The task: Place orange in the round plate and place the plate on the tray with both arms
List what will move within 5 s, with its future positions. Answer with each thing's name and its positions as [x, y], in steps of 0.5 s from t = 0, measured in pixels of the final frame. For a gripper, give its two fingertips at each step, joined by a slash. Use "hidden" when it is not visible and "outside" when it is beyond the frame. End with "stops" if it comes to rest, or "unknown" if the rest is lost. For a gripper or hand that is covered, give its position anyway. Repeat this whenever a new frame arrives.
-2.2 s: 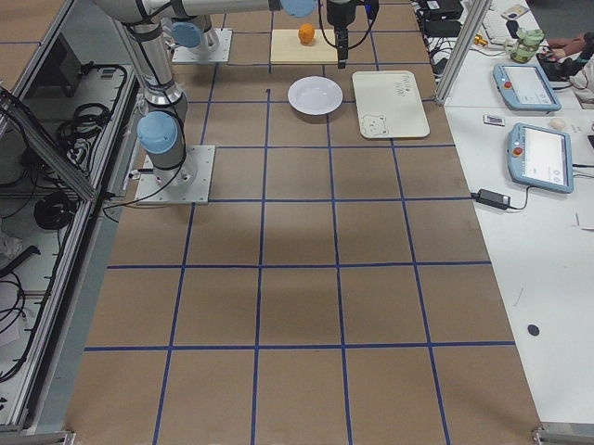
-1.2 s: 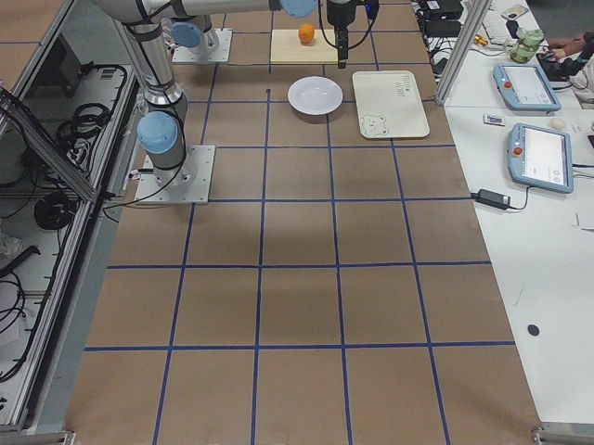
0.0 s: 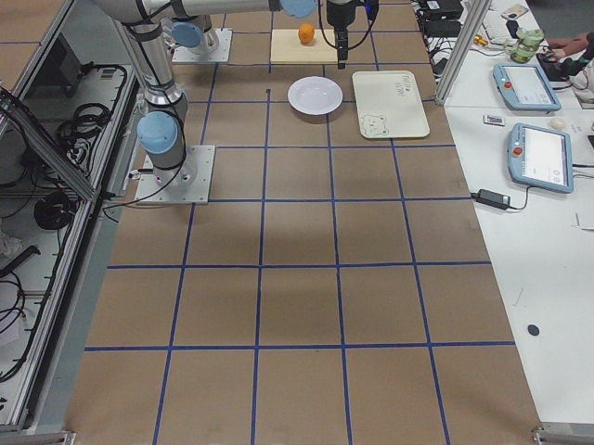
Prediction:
orange: [306, 33] [306, 33] [306, 33] [306, 33] [309, 33] [313, 33] [313, 42] [309, 61] [306, 78] [309, 87] [311, 94]
robot's left gripper: outside outside/[313, 11] [310, 16]/[306, 27] [310, 26]/[306, 37] [309, 30]/[305, 40] [312, 31]/[309, 39] [318, 39]/[319, 48] [309, 61]/[312, 71] [309, 80]/[312, 90] [312, 88]/[315, 98] [319, 71]/[322, 83]

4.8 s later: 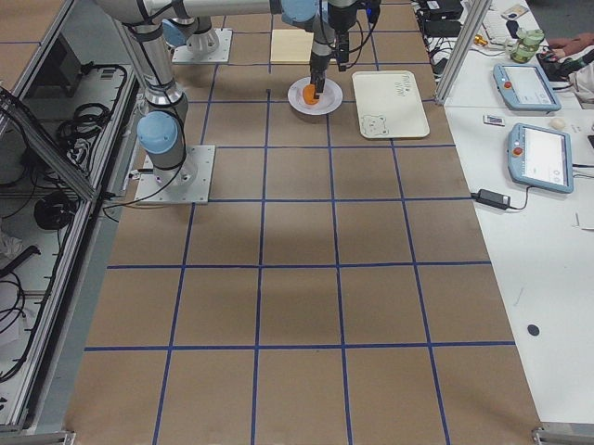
orange: [311, 94] [311, 94] [311, 95] [311, 95] hidden hidden hidden hidden hidden hidden [334, 89]
white round plate: [315, 95] [315, 95] [315, 95] [315, 95] [315, 95] [315, 95] [315, 95] [315, 95] [316, 95] [322, 92] [328, 89]
robot's left gripper: [316, 79]/[319, 92] [319, 48]/[323, 60] [312, 17]/[312, 28] outside/[308, 10] outside stops
robot's right gripper: [343, 54]/[344, 74] [339, 70]/[339, 91] [326, 94]/[325, 116] [320, 99]/[319, 120] [317, 102]/[315, 122] [314, 101]/[313, 120] [314, 104]/[312, 119] [314, 108]/[313, 117] [314, 110]/[314, 114] [316, 109]/[316, 111] [328, 103]/[327, 105]

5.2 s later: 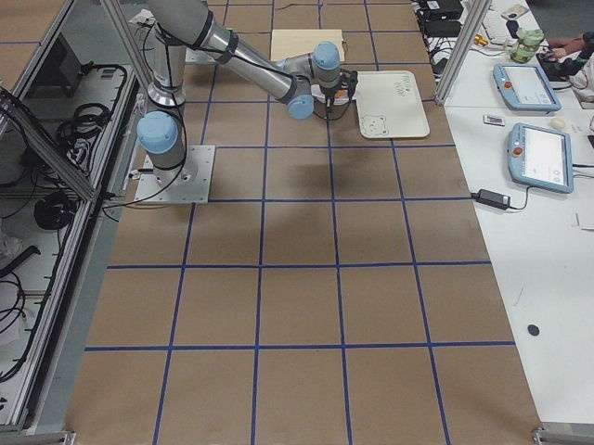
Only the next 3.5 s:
orange: [334, 89] hidden hidden hidden hidden hidden hidden [384, 90]
white round plate: [330, 88] [341, 83] [368, 89] [384, 93] [386, 95] stops
robot's right gripper: [333, 101]/[333, 102] [345, 93]/[345, 94] [376, 94]/[375, 95] [387, 102]/[387, 103] [387, 105]/[387, 107] [391, 104]/[388, 113] [393, 107]/[392, 128] [370, 82]/[371, 101]

